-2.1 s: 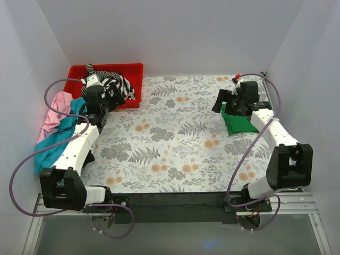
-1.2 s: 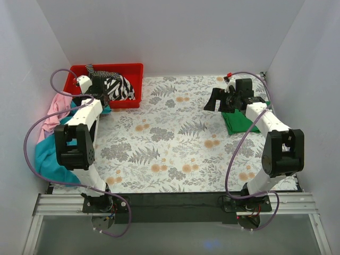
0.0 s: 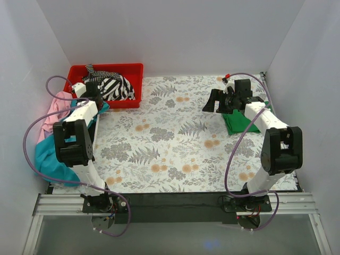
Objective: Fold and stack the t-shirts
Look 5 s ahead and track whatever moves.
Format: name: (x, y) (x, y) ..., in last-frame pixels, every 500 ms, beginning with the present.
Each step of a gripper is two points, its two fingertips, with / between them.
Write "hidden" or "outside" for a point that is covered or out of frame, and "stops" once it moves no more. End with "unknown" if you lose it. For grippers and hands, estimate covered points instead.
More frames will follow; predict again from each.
teal t-shirt: (62, 147) (73, 126) (96, 102) (127, 100) (156, 135) (167, 142) (167, 142) (167, 142) (167, 142) (175, 132) (187, 127)
black t-shirt: (80, 134) (85, 129) (90, 125) stops
robot's left gripper: (89, 113)/(89, 112) (87, 68)/(88, 67) (98, 61)/(99, 61) (138, 64)/(138, 64) (194, 117)/(195, 117) (184, 115)/(195, 117) (151, 106)/(164, 105) (148, 113)/(161, 111) (149, 115)/(162, 114) (151, 117)/(163, 115) (160, 124)/(172, 124)
robot's right gripper: (203, 109)/(216, 111) (203, 111)/(215, 112) (203, 112)/(215, 113) (207, 110)/(220, 111) (213, 106)/(227, 106) (222, 109)/(239, 108) (197, 130)/(210, 125) (185, 129)/(195, 124) (197, 124)/(197, 124) (206, 107)/(206, 107) (229, 100)/(229, 100)

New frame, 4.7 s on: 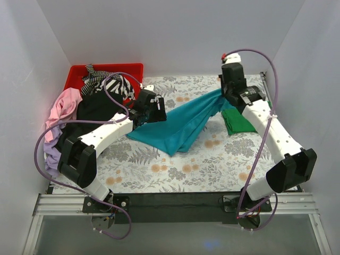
teal t-shirt: (183, 123) (190, 129) (190, 129) (193, 129) (193, 129) (192, 129) (189, 119) (185, 103) (183, 110) (189, 138) (189, 148)
robot's left gripper: (153, 117)/(166, 116) (168, 133)/(179, 133) (172, 141)/(183, 142) (181, 135)/(182, 136) (181, 132)/(184, 132) (177, 132)/(179, 132) (175, 123)/(176, 123) (134, 67)/(134, 67) (95, 72)/(95, 72) (131, 90)/(132, 90) (140, 108)/(141, 108)
robot's right gripper: (229, 89)/(229, 89) (226, 102)/(226, 102) (224, 102)/(224, 102) (223, 103)/(223, 103) (223, 104)/(223, 104) (223, 105)/(223, 105) (226, 102)/(226, 102) (249, 79)/(249, 79) (269, 85)/(269, 85) (240, 83)/(240, 83) (220, 101)/(220, 101)

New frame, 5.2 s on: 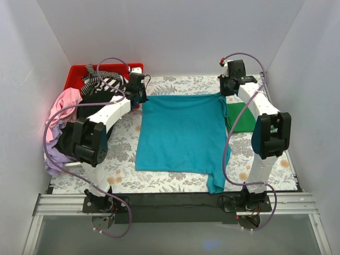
teal t-shirt: (184, 135) (196, 113) (196, 114) (196, 145) (194, 149) (192, 149) (192, 148) (192, 148) (192, 148) (190, 145) (190, 145)
robot's left gripper: (142, 98)/(143, 98) (138, 78)/(138, 78) (127, 85)/(128, 85) (142, 104)/(142, 104) (140, 114)/(141, 114) (136, 111)/(136, 111) (135, 111)/(136, 111) (135, 111)/(136, 111) (135, 111)/(135, 111) (130, 110)/(130, 110) (130, 111)/(131, 111)
robot's right gripper: (222, 94)/(222, 94) (245, 77)/(245, 77) (269, 83)/(269, 83) (223, 92)/(223, 92) (209, 100)/(222, 99) (229, 97)/(242, 97) (225, 108)/(233, 109) (222, 110)/(227, 112) (223, 107)/(223, 107) (233, 98)/(235, 100) (224, 104)/(228, 107)

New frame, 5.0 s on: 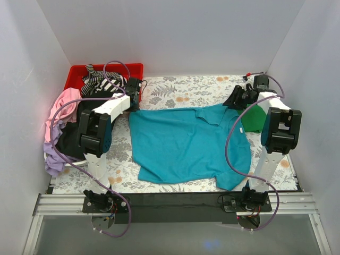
robot's left gripper: (130, 111)/(131, 111) (131, 111)/(131, 111) (131, 111)/(131, 111) (131, 111)/(131, 111) (131, 111)/(132, 111) (131, 111)/(132, 111) (131, 111)/(132, 111) (131, 111)/(132, 111) (130, 109)/(131, 109) (131, 121)/(131, 121) (134, 124)/(135, 124)
robot's right gripper: (223, 104)/(228, 107) (222, 108)/(227, 110) (219, 113)/(223, 114) (216, 119)/(221, 121) (215, 119)/(219, 120) (213, 127)/(217, 128) (216, 126)/(216, 126) (217, 112)/(217, 112) (230, 101)/(230, 101) (235, 111)/(235, 111) (240, 121)/(240, 121)

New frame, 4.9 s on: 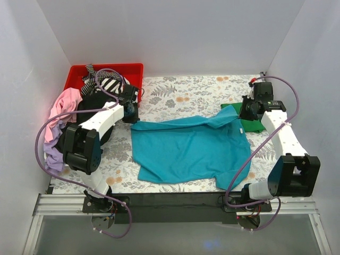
teal t-shirt: (192, 150) (192, 151) (191, 152) (191, 152) (191, 152) (191, 151) (191, 145) (189, 135) stops
robot's left gripper: (134, 123)/(134, 123) (134, 130)/(135, 130) (130, 142)/(131, 142) (132, 119)/(136, 118) (142, 134)/(145, 133) (144, 135)/(146, 135) (147, 122)/(149, 122) (146, 112)/(149, 112) (145, 110)/(148, 109) (158, 134)/(161, 134) (157, 142)/(160, 142)
robot's right gripper: (240, 117)/(240, 117) (240, 134)/(240, 134) (238, 128)/(248, 130) (229, 113)/(237, 116) (226, 112)/(234, 114) (233, 116)/(233, 116) (236, 111)/(236, 111) (234, 99)/(239, 100) (235, 100)/(246, 104) (221, 142)/(233, 146) (218, 160)/(227, 165)

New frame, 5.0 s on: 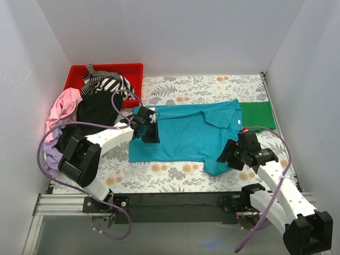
robot's right gripper: (218, 160)/(227, 165) (223, 169)/(233, 174) (223, 168)/(229, 172) (227, 159)/(227, 159) (222, 152)/(232, 157) (217, 142)/(228, 145) (219, 163)/(229, 167) (221, 172)/(230, 177) (222, 170)/(222, 170) (215, 147)/(215, 147) (205, 128)/(215, 130)

